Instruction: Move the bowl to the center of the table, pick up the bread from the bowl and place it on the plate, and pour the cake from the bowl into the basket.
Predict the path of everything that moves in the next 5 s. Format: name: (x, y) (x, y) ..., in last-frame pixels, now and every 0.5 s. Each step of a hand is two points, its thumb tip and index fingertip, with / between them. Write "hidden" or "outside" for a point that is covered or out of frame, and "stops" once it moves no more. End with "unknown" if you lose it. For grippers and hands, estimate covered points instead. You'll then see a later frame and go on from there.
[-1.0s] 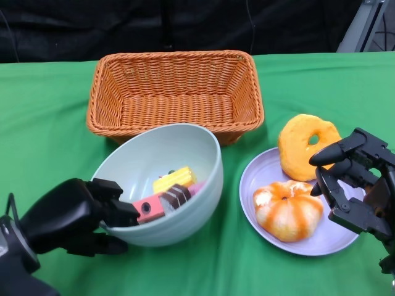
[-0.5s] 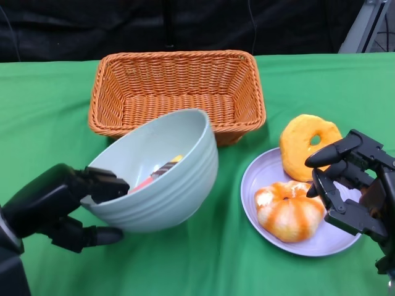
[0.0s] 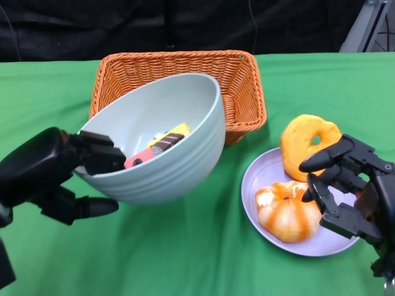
pale blue bowl: (153, 139) (181, 88) (203, 69) (218, 49) (219, 35) (200, 42) (199, 44) (214, 27) (225, 27) (187, 105) (155, 158)
yellow cake piece: (170, 137) (194, 86) hidden hidden hidden (182, 114) (183, 114) (183, 114) (183, 114) hidden hidden
chocolate cake piece with cherry: (168, 147) (192, 91) hidden hidden hidden hidden hidden hidden (124, 112) (124, 112) hidden
pink cake piece: (140, 162) (172, 103) hidden hidden hidden (147, 122) (147, 122) (147, 122) (147, 122) hidden hidden
left robot hand: (117, 205)/(122, 173) (149, 152)/(151, 114) (185, 120)/(181, 69) (213, 84)/(193, 35) (210, 31)/(173, 15) (190, 10)/(154, 28) (183, 9)/(151, 30) (204, 37)/(179, 17) (208, 76)/(201, 18) (146, 161)/(158, 129) (109, 213)/(120, 205)
right robot hand: (309, 175)/(299, 168) (299, 183)/(289, 177) (295, 189)/(285, 184) (294, 192)/(285, 186) (294, 193)/(285, 187) stops

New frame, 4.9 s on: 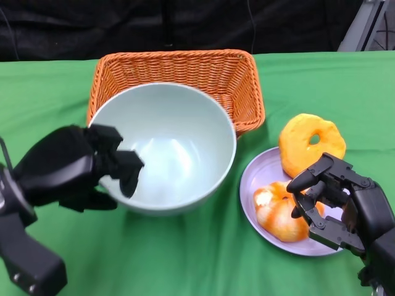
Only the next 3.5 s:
pale blue bowl: (162, 149) (133, 188) stops
left robot hand: (117, 204)/(128, 195) (88, 241)/(99, 236) (93, 252)/(122, 231) (105, 252)/(147, 186) (102, 220)/(134, 207) (100, 211)/(107, 227) (105, 210)/(109, 219) (109, 211)/(115, 215)
right robot hand: (296, 194)/(287, 189) (297, 194)/(289, 189) (299, 194)/(290, 190) (298, 195)/(289, 191) (294, 197)/(285, 192) (272, 221)/(262, 210) (259, 238)/(246, 231) (251, 255)/(237, 253)

